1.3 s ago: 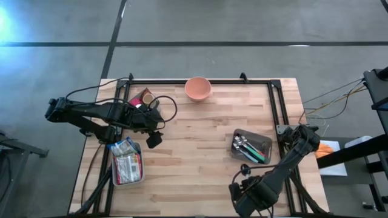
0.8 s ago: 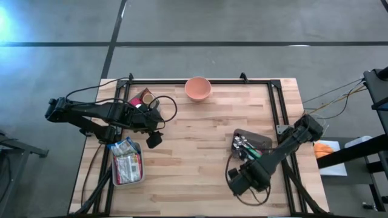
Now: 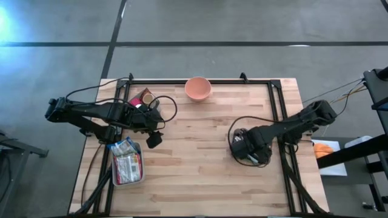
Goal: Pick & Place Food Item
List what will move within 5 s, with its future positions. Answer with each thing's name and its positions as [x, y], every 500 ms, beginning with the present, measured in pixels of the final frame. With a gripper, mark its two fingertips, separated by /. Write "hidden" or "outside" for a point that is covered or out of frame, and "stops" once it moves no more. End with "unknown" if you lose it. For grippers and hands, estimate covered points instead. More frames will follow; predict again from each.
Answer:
robot's left gripper: [157, 122]/[163, 134] [157, 122]/[163, 134] [157, 122]/[163, 134] [157, 122]/[163, 134] [157, 122]/[163, 134] [157, 122]/[163, 134] [157, 122]/[163, 134] [157, 122]/[163, 134] [161, 115]/[167, 127] [153, 115]/[157, 126] [152, 118]/[154, 128]
robot's right gripper: [253, 144]/[252, 144] [248, 145]/[248, 145] [248, 145]/[246, 147] [244, 146]/[242, 147] [247, 147]/[245, 148] [232, 154]/[230, 152] [217, 152]/[216, 149] [227, 147]/[226, 143] [240, 140]/[238, 137] [242, 143]/[241, 140] [245, 147]/[243, 144]

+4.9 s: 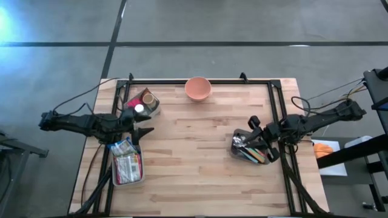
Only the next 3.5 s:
robot's left gripper: [151, 118]/[154, 128] [155, 120]/[157, 131] [158, 127]/[158, 140] stops
robot's right gripper: [244, 147]/[243, 144] [246, 150]/[244, 148] [250, 158]/[248, 155] [252, 155]/[250, 153] [253, 152]/[251, 149] stops

